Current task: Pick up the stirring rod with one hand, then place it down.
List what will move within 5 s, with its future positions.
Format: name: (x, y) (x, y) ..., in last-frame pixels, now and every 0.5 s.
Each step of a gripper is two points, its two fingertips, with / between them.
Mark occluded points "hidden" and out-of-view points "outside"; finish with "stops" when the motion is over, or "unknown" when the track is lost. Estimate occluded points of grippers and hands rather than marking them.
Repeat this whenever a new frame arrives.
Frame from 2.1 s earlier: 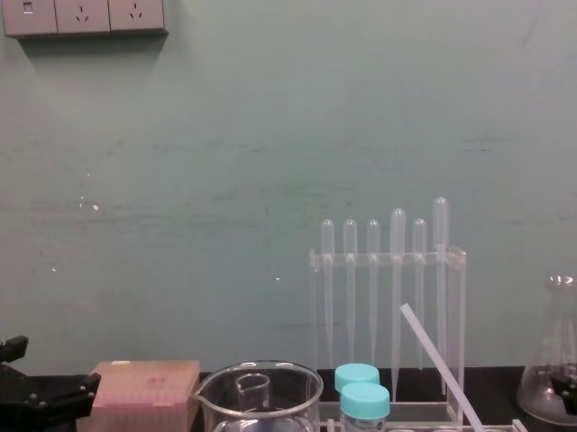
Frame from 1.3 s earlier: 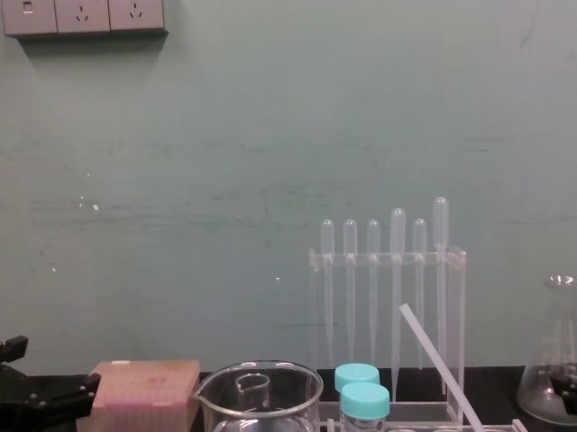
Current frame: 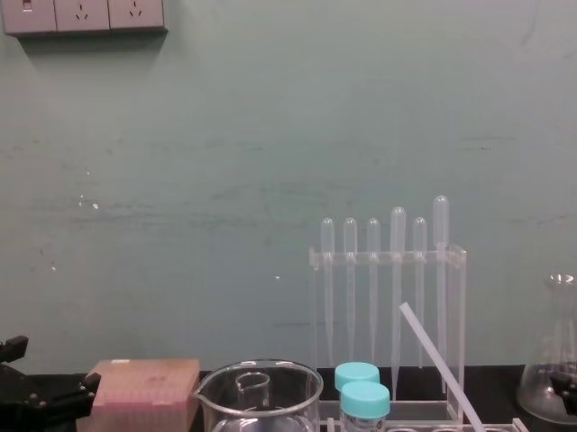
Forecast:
white stirring rod: (467, 408) (467, 408) (467, 408) (467, 408) (467, 408) (467, 408) (472, 381) (477, 354) (484, 327) (499, 302) (515, 277)
right black gripper: (554, 381)/(575, 347) (548, 322)/(575, 292) (497, 340)/(529, 310) (447, 359)/(481, 329) (396, 377)/(433, 347) (398, 374)/(430, 349) (410, 335)/(435, 318) (423, 297)/(440, 286) (437, 261)/(448, 256) (459, 237)/(470, 231) (482, 212)/(492, 205)

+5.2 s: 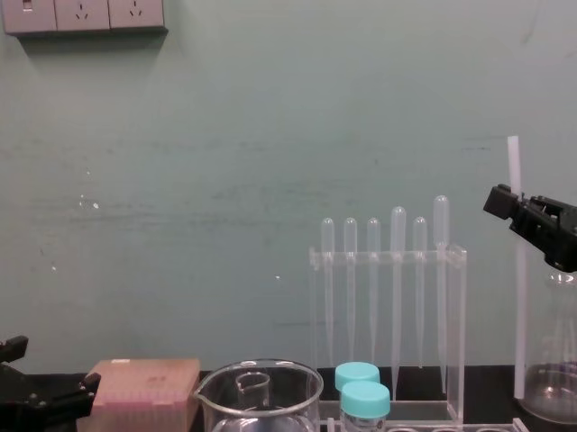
white stirring rod: (521, 267) (520, 265) (520, 264) (520, 264) (520, 264) (520, 264) (520, 264) (524, 273) (521, 294) (506, 324) (489, 361)
right black gripper: (490, 203)/(501, 195) (490, 200)/(500, 193) (490, 199)/(500, 192) (490, 199)/(500, 192) (490, 199)/(500, 192) (490, 199)/(500, 192) (490, 199)/(500, 192) (491, 207)/(502, 200) (485, 229)/(495, 222) (465, 264)/(475, 257) (447, 306)/(456, 299)

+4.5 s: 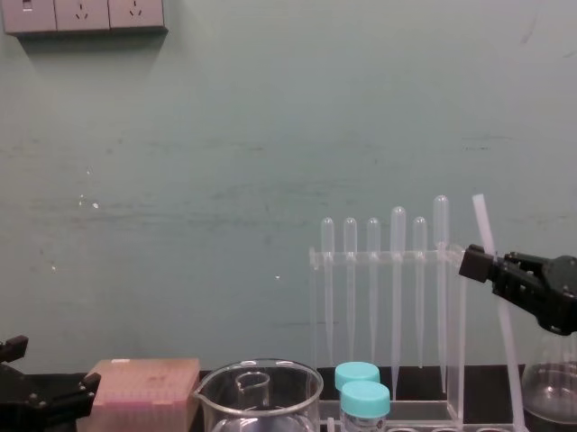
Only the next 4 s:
white stirring rod: (506, 324) (489, 361) (479, 401) (481, 400) (469, 406) stops
right black gripper: (465, 264)/(475, 257) (447, 306)/(456, 299) (432, 347)/(440, 340) (434, 345)/(442, 337) (422, 350)/(437, 329) (419, 355)/(441, 323) (464, 255)/(507, 223) (529, 326)/(566, 294) (543, 348)/(575, 316)

